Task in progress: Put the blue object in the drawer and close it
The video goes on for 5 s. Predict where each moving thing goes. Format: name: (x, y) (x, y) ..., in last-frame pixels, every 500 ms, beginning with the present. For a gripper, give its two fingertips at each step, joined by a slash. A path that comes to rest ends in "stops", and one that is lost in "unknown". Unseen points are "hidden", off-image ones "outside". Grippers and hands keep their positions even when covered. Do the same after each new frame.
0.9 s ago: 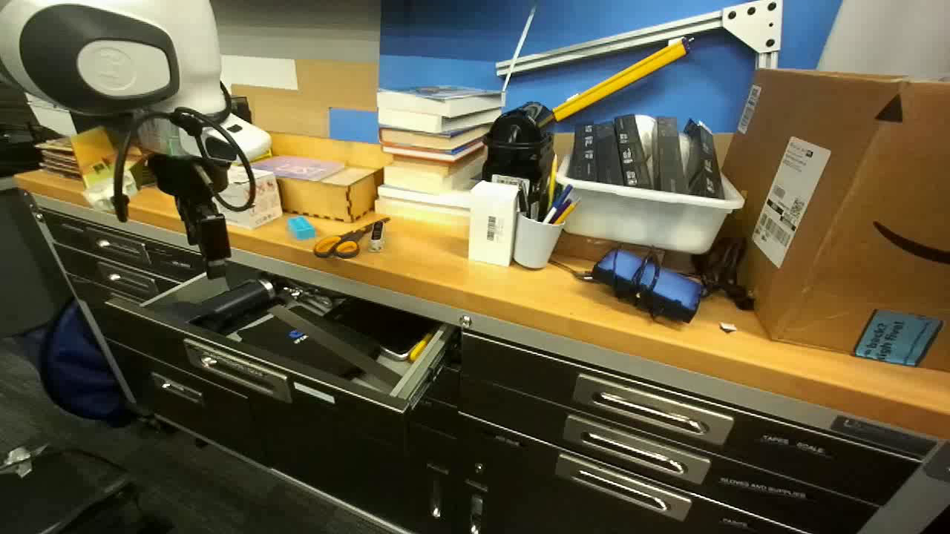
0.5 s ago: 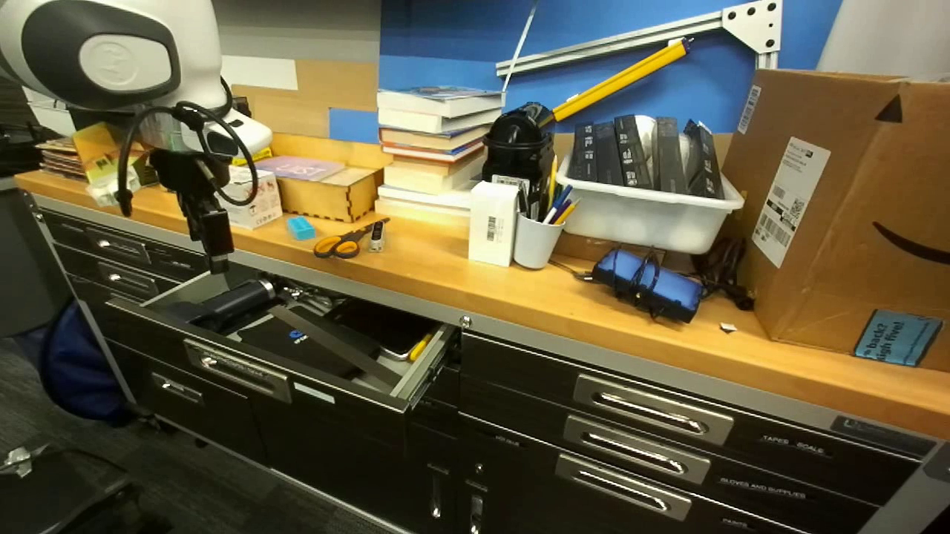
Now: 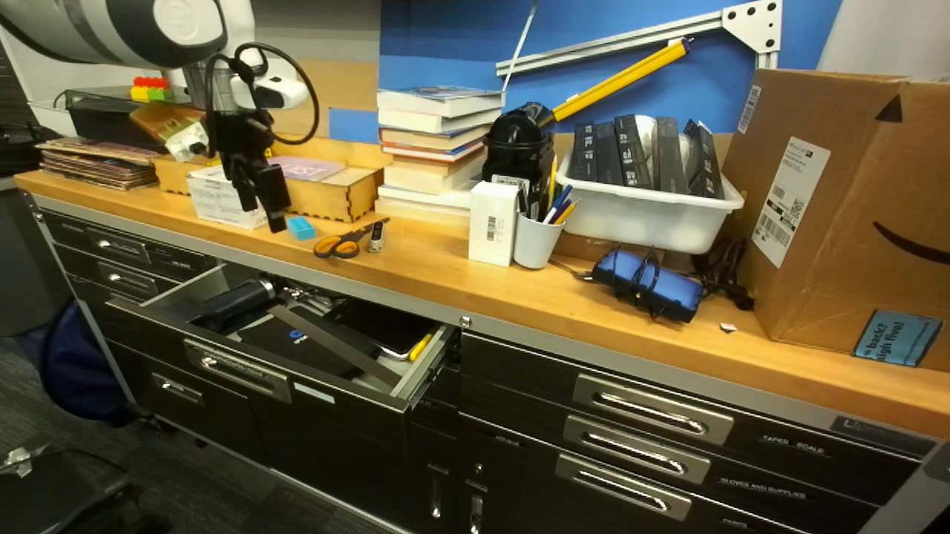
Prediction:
blue toy block: (301, 228) (301, 228) (290, 234) (277, 239) (264, 245) (263, 299) (303, 331) (304, 330) (310, 325) (334, 306) hidden
black drawer with metal handle: (287, 346) (287, 346) (287, 346) (287, 346) (287, 346) (287, 346) (287, 346) (288, 345) (296, 342) (321, 329) (346, 318)
gripper: (279, 229)/(253, 211) (294, 220)/(262, 206) (311, 230)/(279, 219) (311, 232)/(288, 223) (278, 252)/(257, 243) (271, 305)/(256, 289) (289, 328)/(276, 300) (213, 385)/(208, 346) (198, 409)/(197, 366) (270, 378)/(271, 339) (342, 361)/(345, 323)

